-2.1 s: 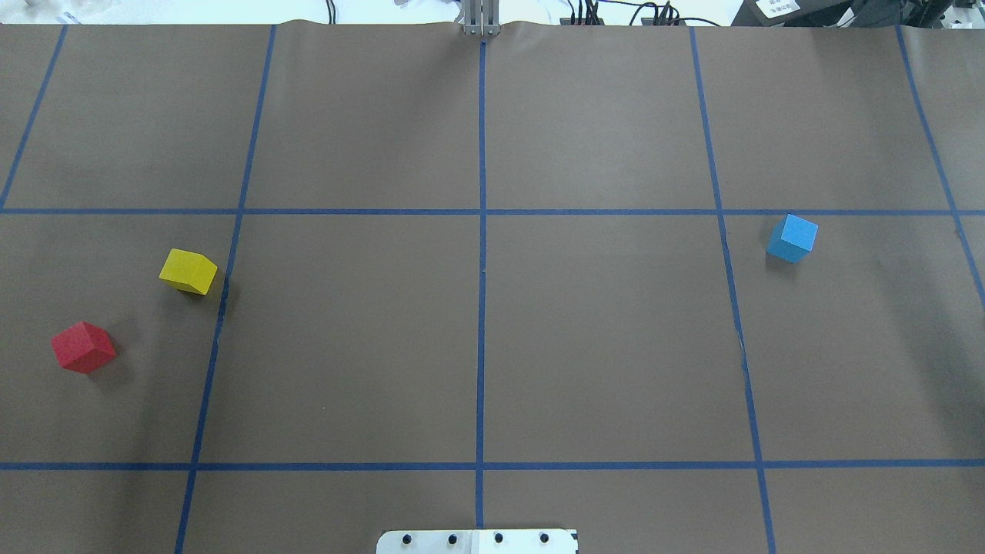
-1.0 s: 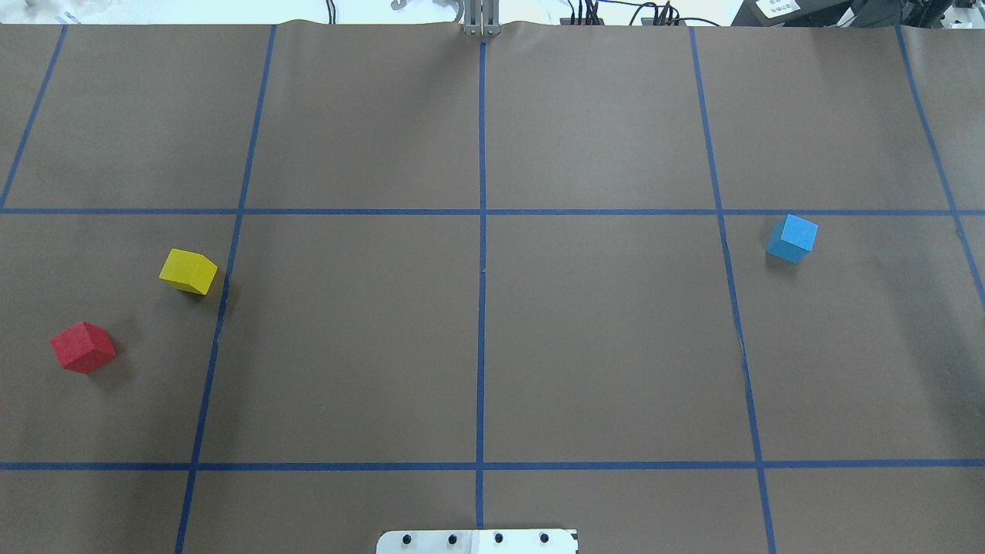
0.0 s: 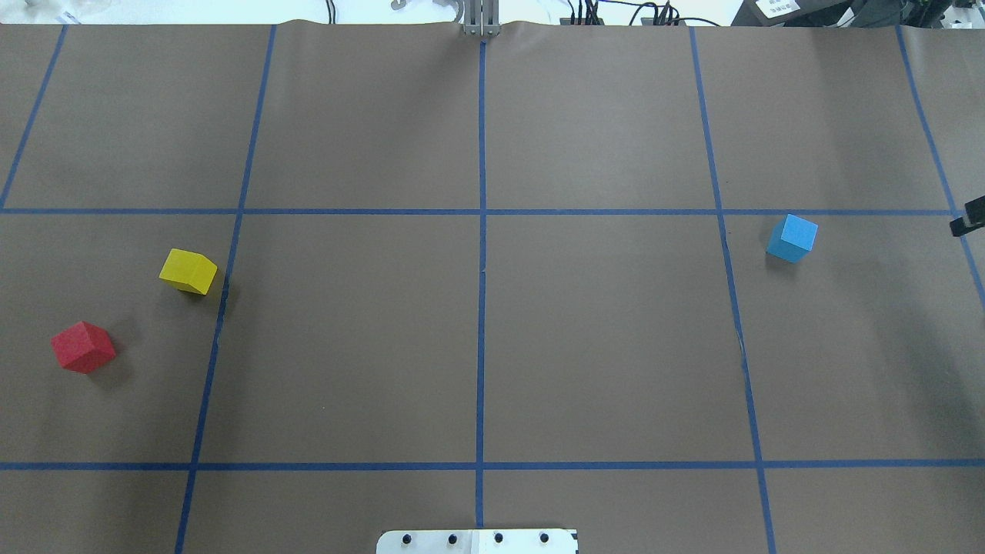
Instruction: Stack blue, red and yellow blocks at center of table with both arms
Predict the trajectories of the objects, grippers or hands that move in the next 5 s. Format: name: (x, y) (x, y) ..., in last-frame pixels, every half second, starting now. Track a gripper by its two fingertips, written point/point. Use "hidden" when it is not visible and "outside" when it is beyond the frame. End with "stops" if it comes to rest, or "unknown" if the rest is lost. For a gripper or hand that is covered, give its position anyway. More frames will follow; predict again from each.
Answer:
blue block: (793, 239) (793, 239) (793, 239) (793, 239) (786, 239) (697, 222) (574, 240) (508, 250) (492, 256) (489, 260) (485, 264)
robot's right gripper: (906, 236)/(962, 241) (803, 232)/(857, 241) (766, 222)/(818, 234) (770, 227)/(822, 240) (775, 232)/(803, 239) (685, 214)/(713, 222) (560, 232)/(590, 239) (488, 243)/(519, 249) (478, 251)/(509, 256) (477, 256)/(507, 260) (473, 257)/(503, 261)

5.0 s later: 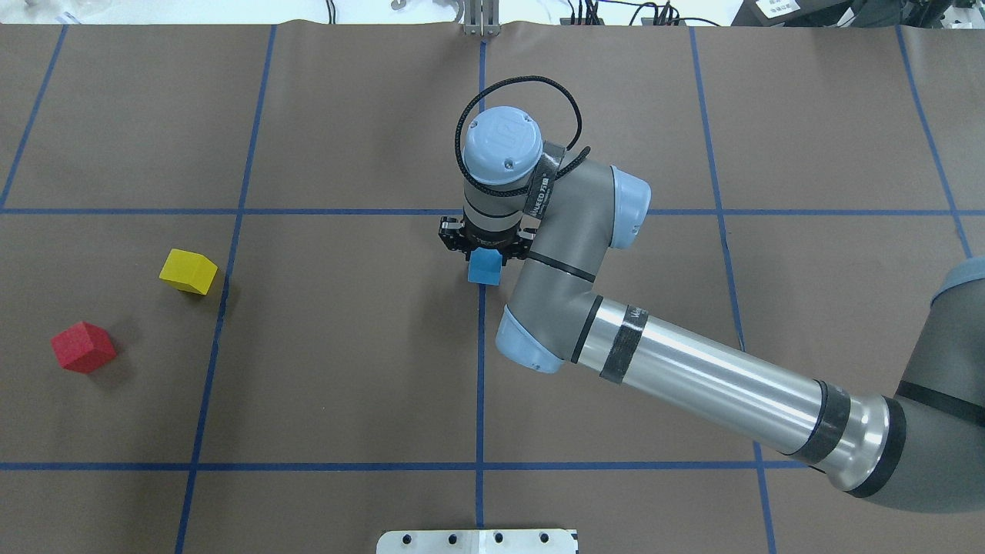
red block: (85, 348) (85, 348) (85, 348) (85, 348) (85, 348) (85, 348) (85, 348) (85, 348) (85, 348) (146, 328) (252, 295)
robot's left gripper: outside outside outside outside outside (5, 281)/(68, 263) (8, 326)/(70, 299) (32, 346)/(92, 318) (46, 354)/(105, 329) (69, 354)/(107, 338) (140, 332)/(176, 318)
robot's right gripper: (472, 257)/(502, 261) (468, 257)/(498, 260) (467, 257)/(501, 260) (458, 252)/(512, 255) (514, 228)/(572, 235) (614, 222)/(672, 229) (660, 218)/(719, 225) (666, 218)/(725, 226) (667, 218)/(726, 226) (670, 219)/(730, 227) (680, 224)/(739, 232)

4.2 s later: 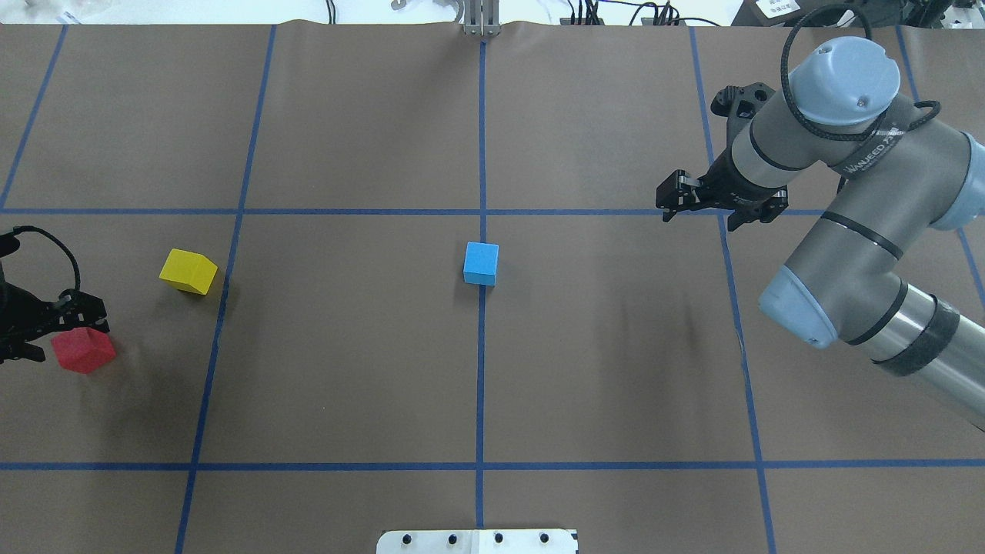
red block: (85, 348) (190, 314) (296, 281) (391, 254) (437, 253) (473, 252) (476, 251) stops
robot's left gripper: (51, 356)/(108, 332) (82, 352)/(117, 337) (213, 301)/(250, 289) (388, 247)/(424, 246) (452, 247)/(486, 251) (465, 248)/(498, 253) stops
robot's right gripper: (667, 218)/(727, 226) (672, 220)/(732, 228) (689, 224)/(748, 232) (742, 222)/(801, 228) (779, 221)/(838, 227) stops

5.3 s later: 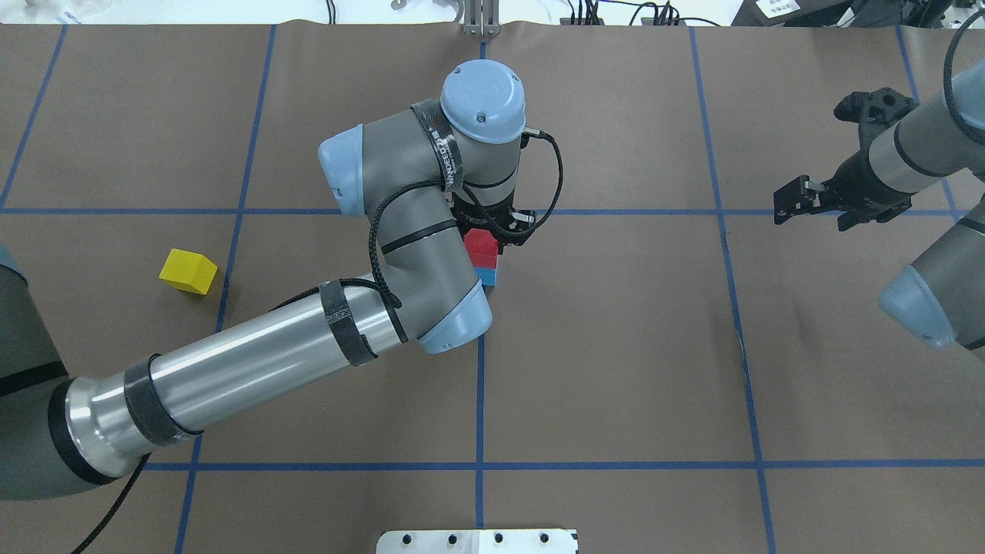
yellow block: (188, 271) (188, 271) (188, 271) (188, 271) (188, 271) (188, 271) (188, 271) (188, 271) (188, 272) (194, 276) (288, 215)
robot's left gripper: (466, 244)/(499, 250) (464, 246)/(497, 251) (471, 252)/(506, 257) (462, 244)/(519, 251) (426, 231)/(486, 239) (282, 246)/(341, 264) (159, 254)/(212, 278) (154, 251)/(205, 273) (164, 249)/(214, 270) (184, 263)/(212, 274) (271, 208)/(304, 214)

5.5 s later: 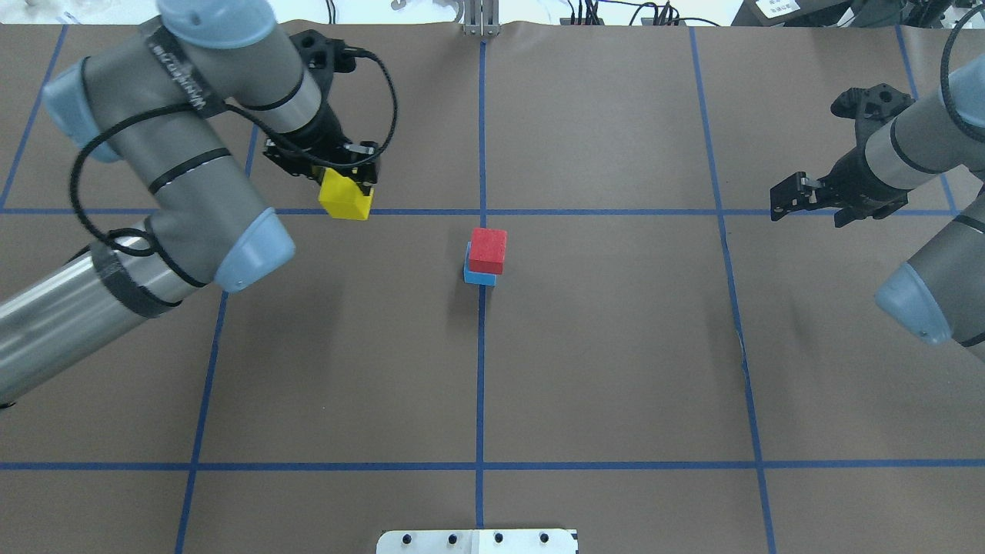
yellow block: (346, 194) (458, 205) (480, 225) (481, 227) (481, 228) (482, 233) stops
robot's left gripper: (398, 186)/(433, 189) (455, 200)/(490, 203) (465, 217)/(500, 221) (466, 220)/(501, 224) (466, 221)/(501, 224) (467, 227)/(502, 230) (469, 230)/(504, 233) (465, 230)/(512, 234) (458, 229)/(521, 233) (326, 245)/(389, 261) (97, 235)/(153, 261)
robot's right gripper: (775, 216)/(834, 221) (776, 214)/(835, 220) (776, 214)/(835, 220) (776, 215)/(835, 221) (777, 216)/(836, 221) (777, 216)/(836, 222) (777, 216)/(836, 222) (778, 216)/(837, 222) (778, 216)/(837, 222) (782, 218)/(842, 224) (802, 224)/(858, 229)

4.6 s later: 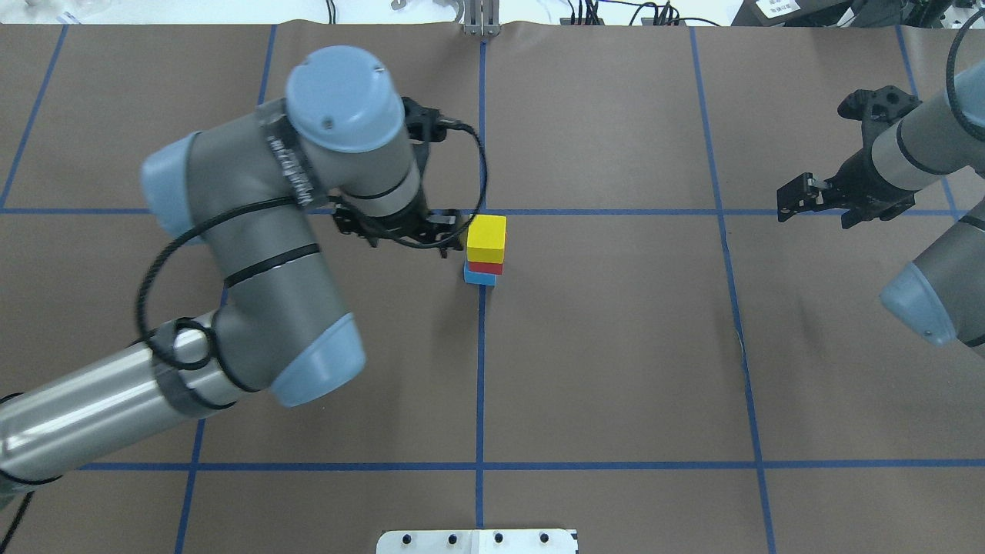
robot's left gripper: (268, 246)/(329, 266) (45, 230)/(99, 257) outside outside outside outside outside outside outside outside outside
robot's right gripper: (784, 219)/(843, 225) (814, 220)/(871, 226) (943, 211)/outside (983, 193)/outside (983, 176)/outside (977, 171)/outside (969, 175)/outside (978, 181)/outside outside outside outside

